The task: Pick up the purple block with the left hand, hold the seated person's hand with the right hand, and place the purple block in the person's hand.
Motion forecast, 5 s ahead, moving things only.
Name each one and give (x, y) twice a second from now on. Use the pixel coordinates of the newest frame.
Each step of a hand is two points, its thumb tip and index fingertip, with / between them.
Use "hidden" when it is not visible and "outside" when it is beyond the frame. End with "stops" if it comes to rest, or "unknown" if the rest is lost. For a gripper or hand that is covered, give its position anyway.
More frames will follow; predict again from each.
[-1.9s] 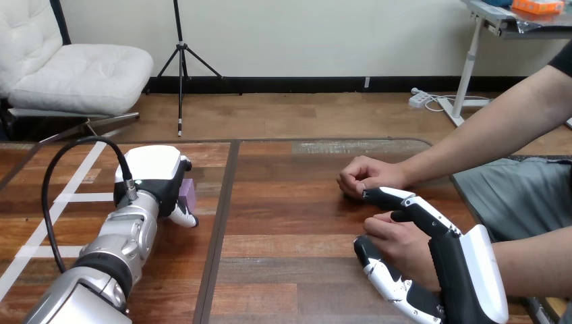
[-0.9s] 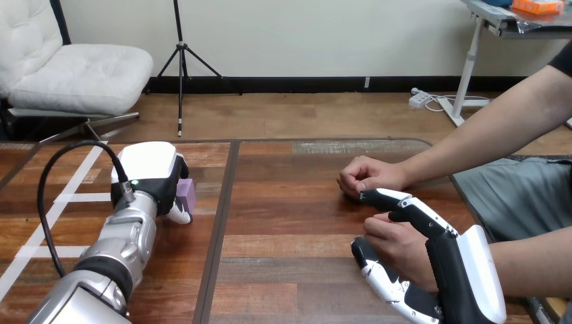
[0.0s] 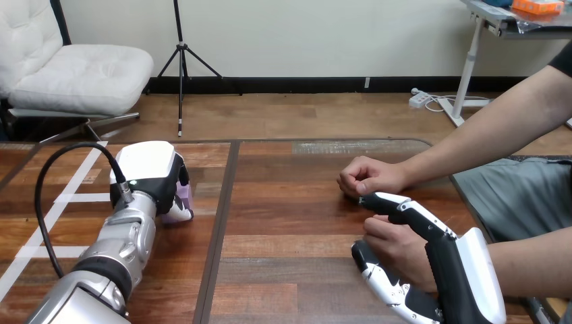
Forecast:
purple block: (177, 202) (178, 203) (182, 205) (192, 202) (199, 204) (198, 205) (199, 206) (201, 209) (203, 209) (206, 207) (208, 206)
left robot hand: (190, 217)/(185, 183) (191, 213)/(186, 185) (196, 210)/(191, 185) (206, 217)/(203, 181) (212, 223)/(210, 184) (210, 229)/(208, 190) (214, 231)/(211, 193) (228, 234)/(223, 195) (237, 236)/(231, 194) (241, 239)/(236, 193) (246, 242)/(240, 191)

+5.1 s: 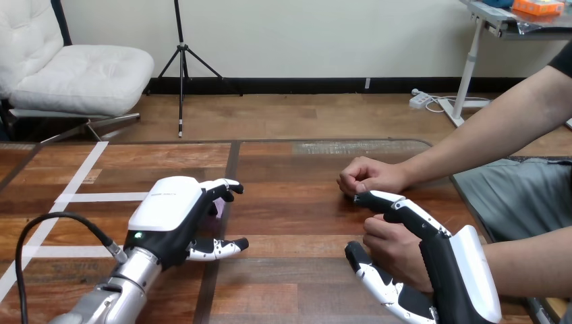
purple block: (208, 206) (220, 209) (225, 213) stops
left robot hand: (247, 243)/(241, 191) (246, 249)/(240, 197) (243, 252)/(237, 200) (243, 250)/(235, 198) (244, 250)/(235, 198) (248, 249)/(239, 197) (256, 243)/(245, 188) (264, 236)/(248, 175) (264, 224)/(240, 146) (258, 223)/(233, 140) (255, 221)/(231, 141)

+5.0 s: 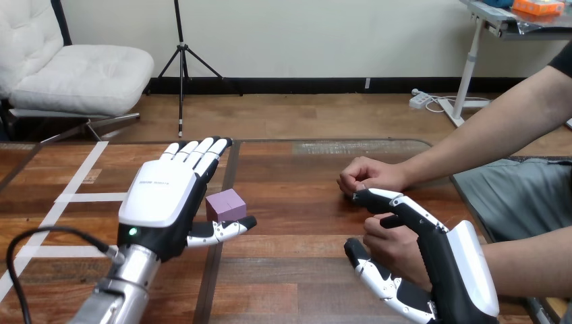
left robot hand: (255, 221)/(231, 141) (258, 218)/(235, 145) (262, 216)/(239, 148) (264, 213)/(243, 149) (263, 213)/(243, 152) (259, 218)/(239, 159) (259, 222)/(239, 165) (260, 223)/(238, 167) (259, 224)/(236, 168) (259, 225)/(237, 171) (259, 226)/(241, 175)

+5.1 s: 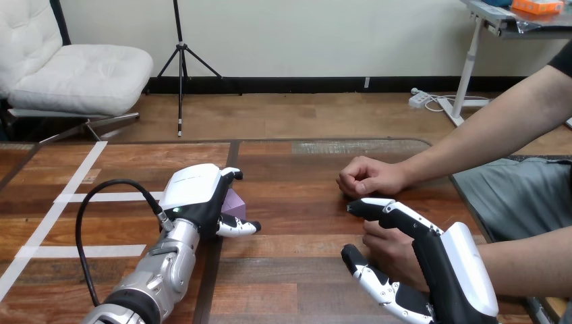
left robot hand: (259, 226)/(241, 176) (256, 226)/(240, 181) (254, 227)/(238, 185) (253, 227)/(238, 185) (251, 226)/(237, 185) (247, 225)/(236, 186) (244, 224)/(235, 187) (243, 224)/(235, 188) (245, 225)/(235, 189) stops

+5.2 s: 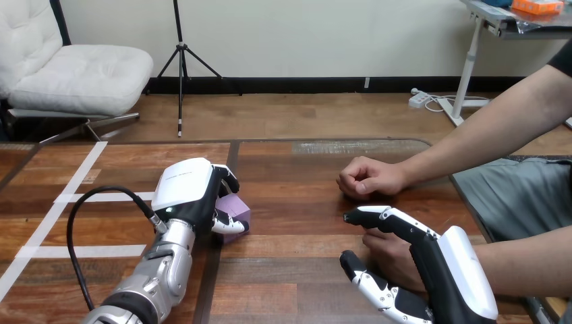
purple block: (231, 218) (234, 221) (237, 224) (241, 228) (249, 229) (260, 227) (269, 223) (279, 219) (287, 218) (289, 221) (286, 226)
left robot hand: (248, 226)/(237, 190) (252, 229)/(239, 193) (256, 231)/(242, 196) (261, 233)/(245, 199) (268, 234)/(251, 199) (278, 232)/(259, 195) (289, 229)/(269, 191) (299, 226)/(278, 187) (307, 226)/(286, 185) (307, 230)/(286, 189) (305, 233)/(282, 192)
right robot hand: (345, 254)/(344, 217) (345, 254)/(345, 216) (346, 254)/(345, 215) (346, 253)/(347, 214) (347, 254)/(348, 214) (353, 258)/(355, 210) (368, 266)/(374, 199) (383, 274)/(393, 188) (401, 284)/(410, 185) (425, 290)/(430, 197) (435, 296)/(435, 207)

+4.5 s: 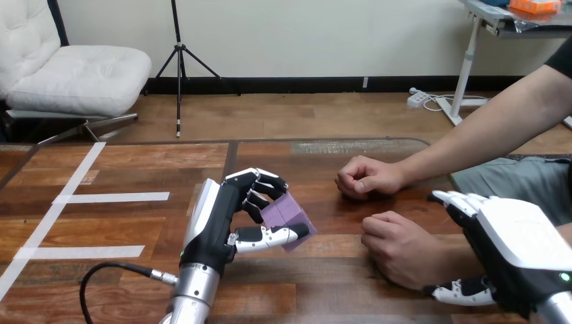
right robot hand: (425, 290)/(430, 197) (435, 296)/(435, 207) (438, 301)/(433, 221) (442, 305)/(433, 229) (449, 307)/(434, 235) (452, 310)/(439, 237) (455, 308)/(445, 238) (460, 305)/(451, 236) (463, 299)/(456, 233) (462, 295)/(459, 236) (462, 292)/(461, 238)

